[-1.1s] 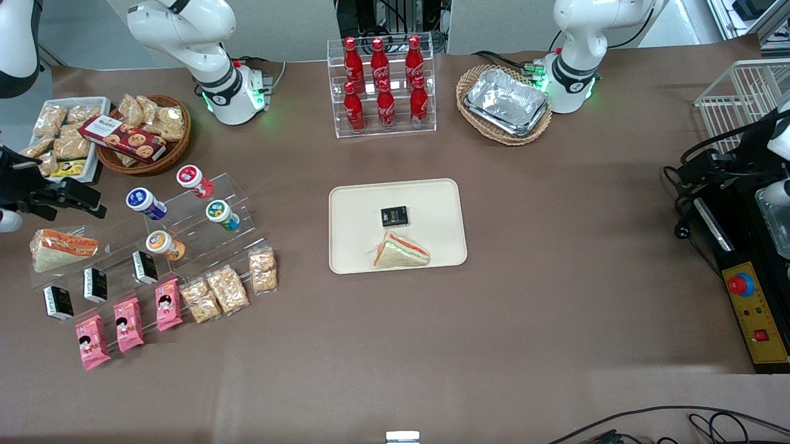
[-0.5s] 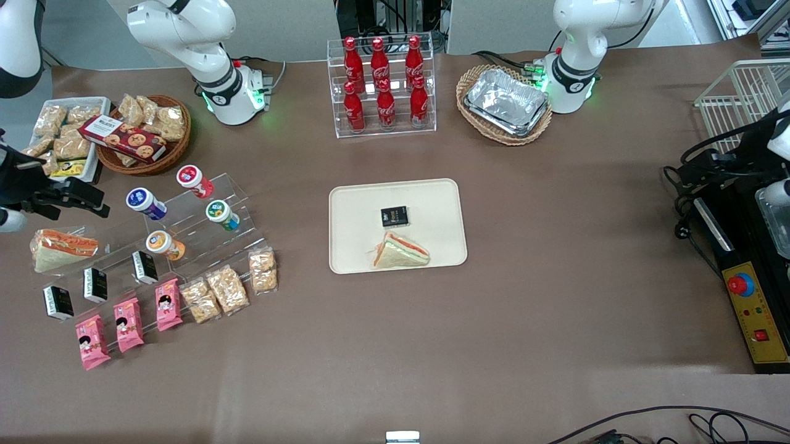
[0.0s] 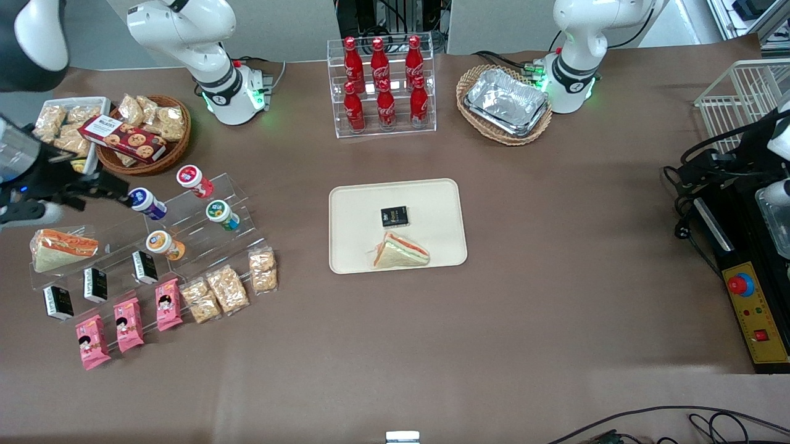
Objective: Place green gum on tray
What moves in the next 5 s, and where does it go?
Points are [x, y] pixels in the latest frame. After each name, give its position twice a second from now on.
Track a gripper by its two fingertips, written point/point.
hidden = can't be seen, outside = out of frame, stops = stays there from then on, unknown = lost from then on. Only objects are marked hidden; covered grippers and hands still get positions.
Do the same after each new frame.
green gum bottle: [222, 215] [222, 215] [222, 215] [222, 215] [221, 214] [218, 212] [214, 210] [200, 199] [182, 170] [249, 184] [315, 197]
gripper: [87, 206]/[130, 203] [145, 153]/[186, 149] [157, 168]/[197, 165] [189, 204]/[224, 202] [200, 213]/[233, 211] [204, 216]/[235, 214] [210, 217]/[231, 216] [185, 198]/[208, 197] [157, 155]/[184, 153] [268, 156]/[294, 158] [337, 193]/[358, 195]

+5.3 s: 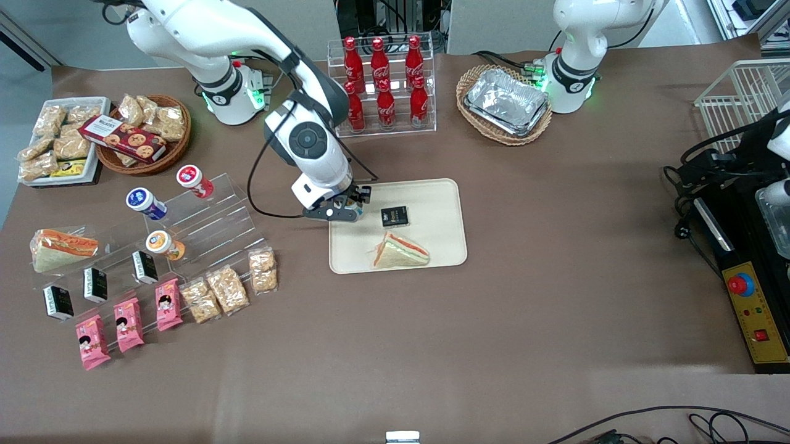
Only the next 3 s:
gripper: [342, 203]/[362, 204] [345, 204]/[364, 204] [339, 202]/[369, 204] [318, 197]/[352, 200] [229, 205]/[270, 209] [97, 222]/[141, 226] unknown

